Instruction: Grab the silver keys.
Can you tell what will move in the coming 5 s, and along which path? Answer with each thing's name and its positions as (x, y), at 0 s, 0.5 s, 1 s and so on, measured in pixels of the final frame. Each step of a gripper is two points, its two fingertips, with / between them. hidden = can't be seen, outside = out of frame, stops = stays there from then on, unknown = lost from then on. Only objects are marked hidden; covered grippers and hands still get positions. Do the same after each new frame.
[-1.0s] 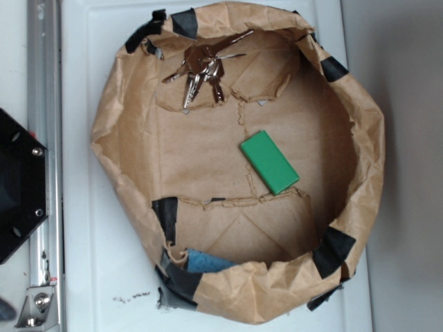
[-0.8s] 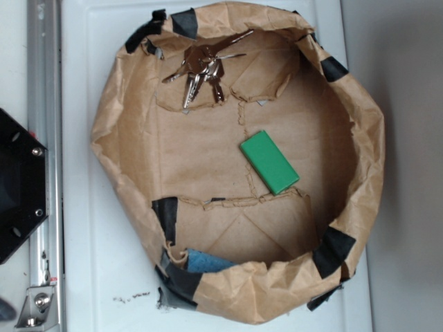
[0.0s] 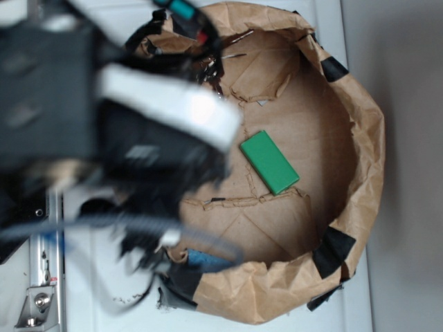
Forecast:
black robot gripper: (158, 248)/(186, 73) (206, 190)/(209, 44) (228, 190)/(226, 61) (235, 149)/(228, 34) (238, 140)/(228, 29) (248, 141)/(247, 35) (258, 140)/(263, 38) (254, 140)/(260, 38) (249, 136)/(255, 41) (247, 124)/(254, 55) (246, 122)/(256, 63)

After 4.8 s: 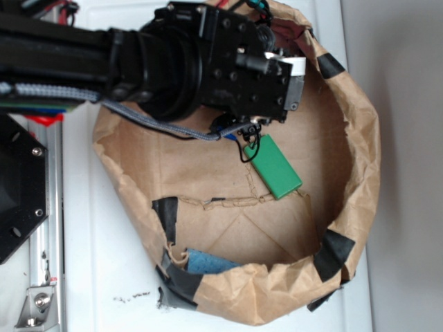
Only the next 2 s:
black robot gripper: (248, 118)/(256, 66) (244, 129)/(255, 60) (234, 190)/(234, 80) (239, 210)/(239, 95) (242, 221)/(242, 104)

